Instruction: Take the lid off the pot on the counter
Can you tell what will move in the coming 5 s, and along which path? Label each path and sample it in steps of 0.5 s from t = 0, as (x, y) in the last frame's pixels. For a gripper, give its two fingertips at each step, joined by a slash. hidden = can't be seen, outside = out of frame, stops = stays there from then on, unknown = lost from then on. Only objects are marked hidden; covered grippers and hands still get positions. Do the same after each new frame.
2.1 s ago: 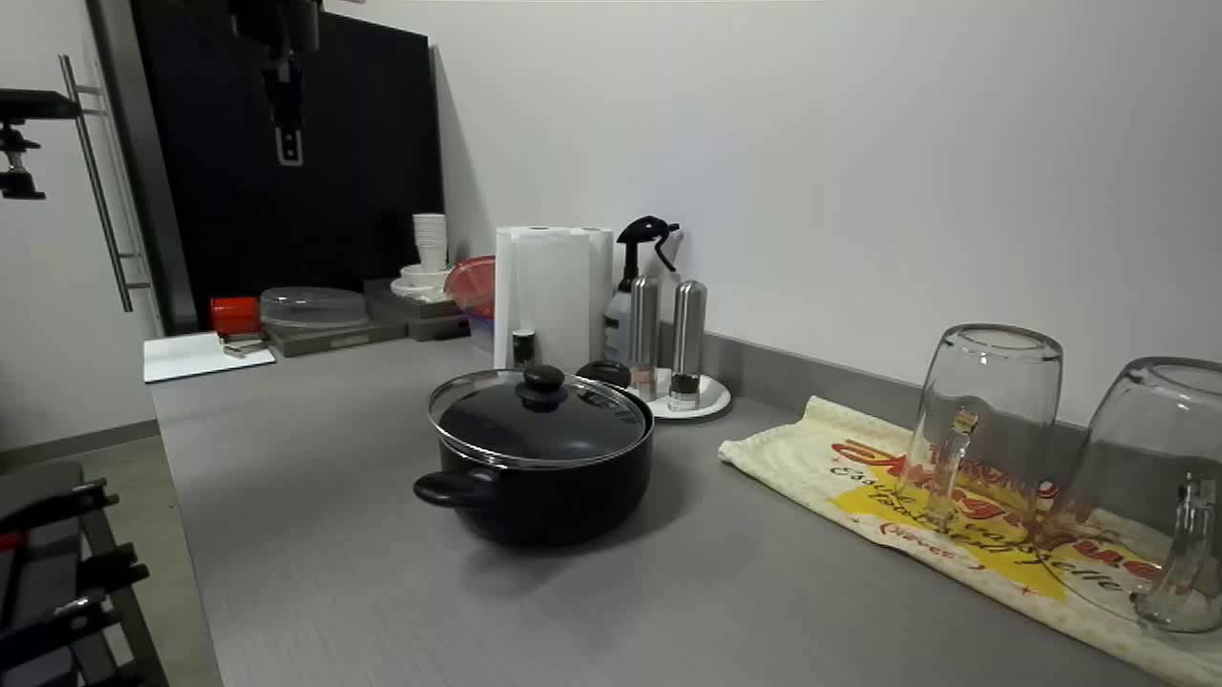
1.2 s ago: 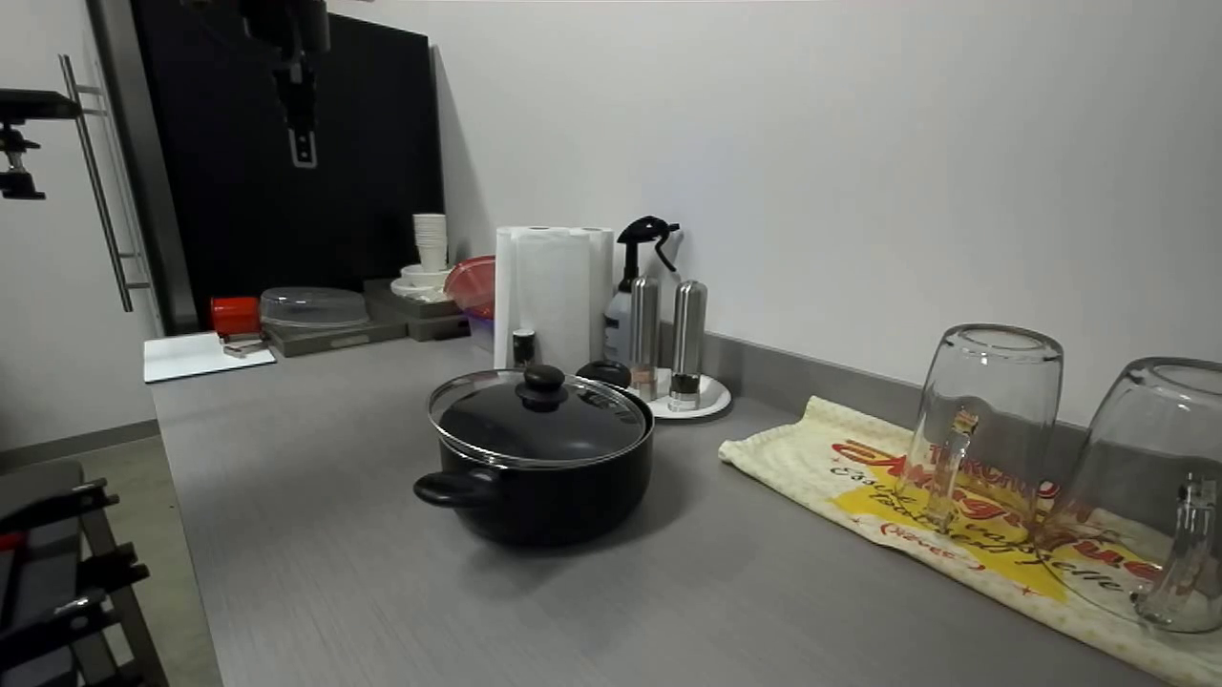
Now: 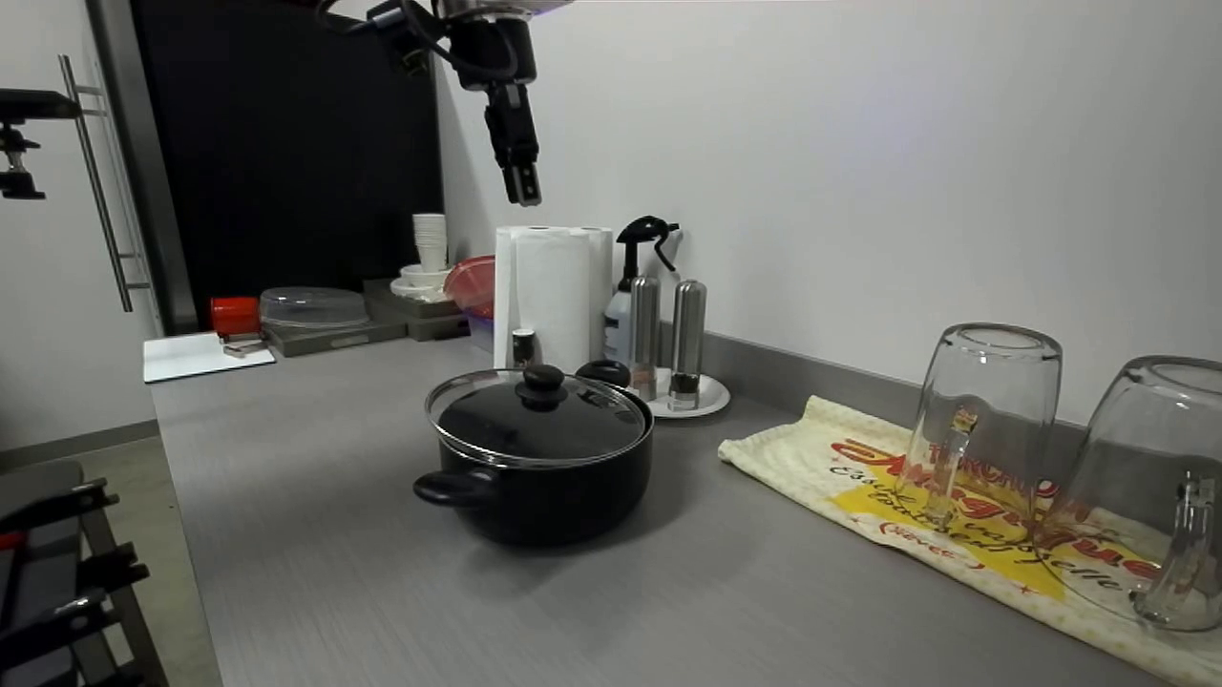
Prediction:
gripper: (536, 207)/(524, 207) (544, 271)/(539, 266) (522, 319)/(522, 309) (537, 341)/(532, 329) (578, 359)/(569, 347) (587, 361)/(579, 348) (564, 363)/(560, 350) (548, 379)/(548, 364) (531, 389)/(534, 372) stops

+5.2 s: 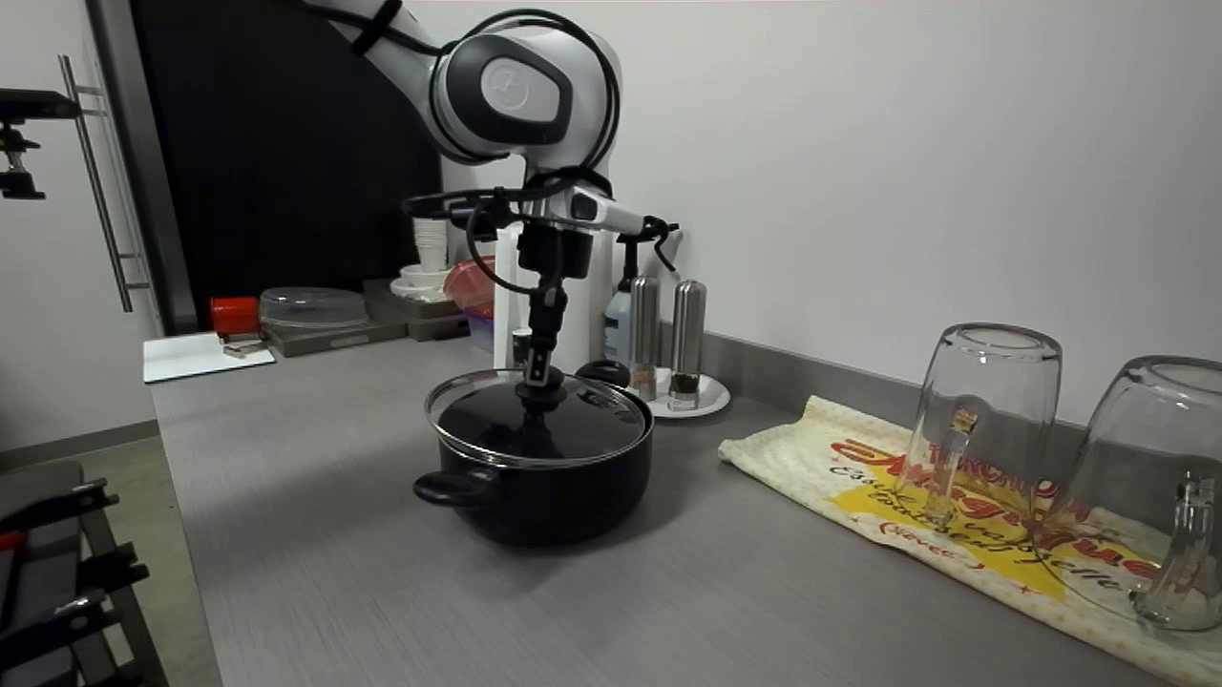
glass pot lid with black knob: (540, 416) (540, 416) (542, 415) (544, 408) (542, 373) (521, 316) (452, 297) (380, 318) (311, 352) (295, 371) (298, 385)
gripper: (535, 389)/(537, 371) (542, 407)/(542, 389) (551, 401)/(551, 390) (553, 400)/(551, 389) (555, 357)/(549, 349) (535, 297)/(526, 291) (469, 277)/(458, 269) (368, 306)/(355, 297) (315, 339)/(299, 329) (306, 355)/(288, 346) (311, 366)/(291, 359)

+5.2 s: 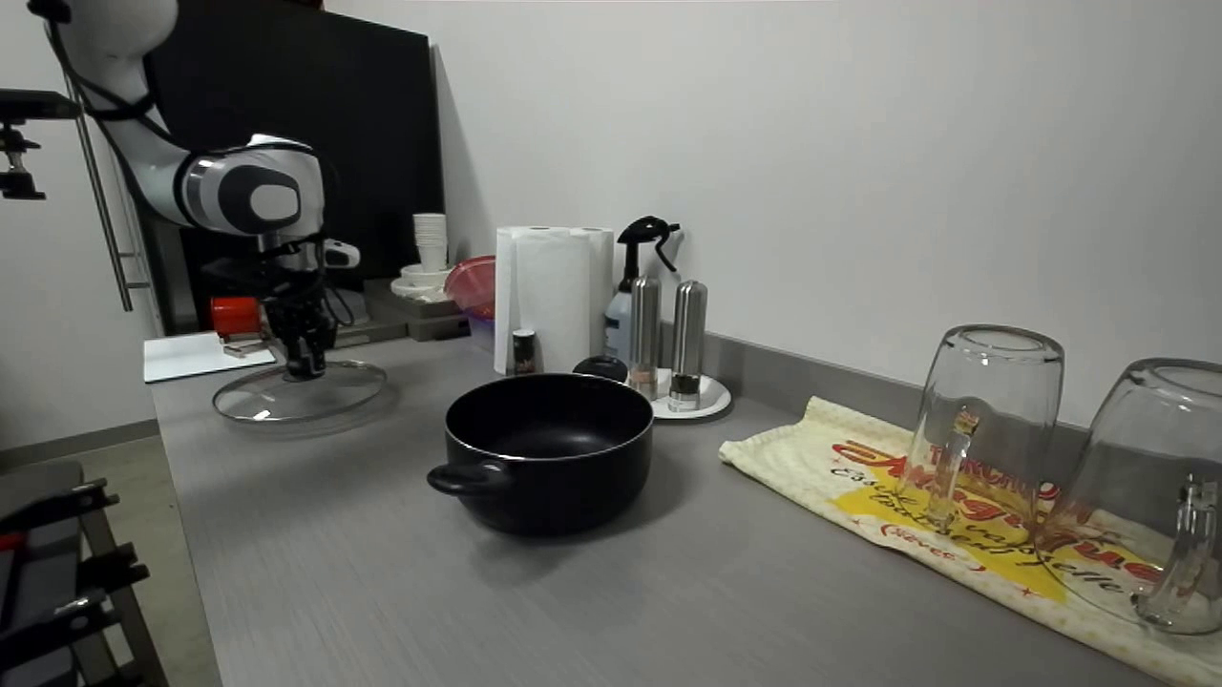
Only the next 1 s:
glass pot lid with black knob: (300, 391) (311, 399) (321, 406)

